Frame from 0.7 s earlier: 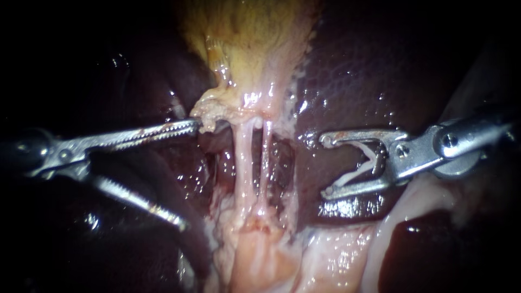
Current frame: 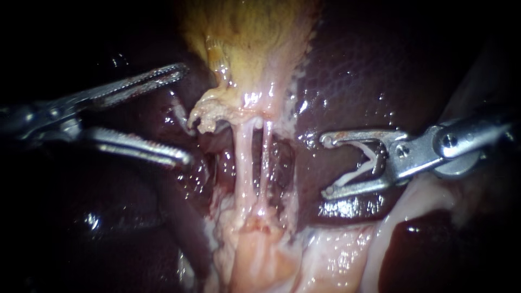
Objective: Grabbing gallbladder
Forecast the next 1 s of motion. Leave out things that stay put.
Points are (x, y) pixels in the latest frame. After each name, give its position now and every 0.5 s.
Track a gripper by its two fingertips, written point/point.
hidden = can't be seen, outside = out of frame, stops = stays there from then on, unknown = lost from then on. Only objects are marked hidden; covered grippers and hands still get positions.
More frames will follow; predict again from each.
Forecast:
left gripper: (186, 69)/(190, 160) (221, 94)/(227, 125) (219, 97)/(220, 105)

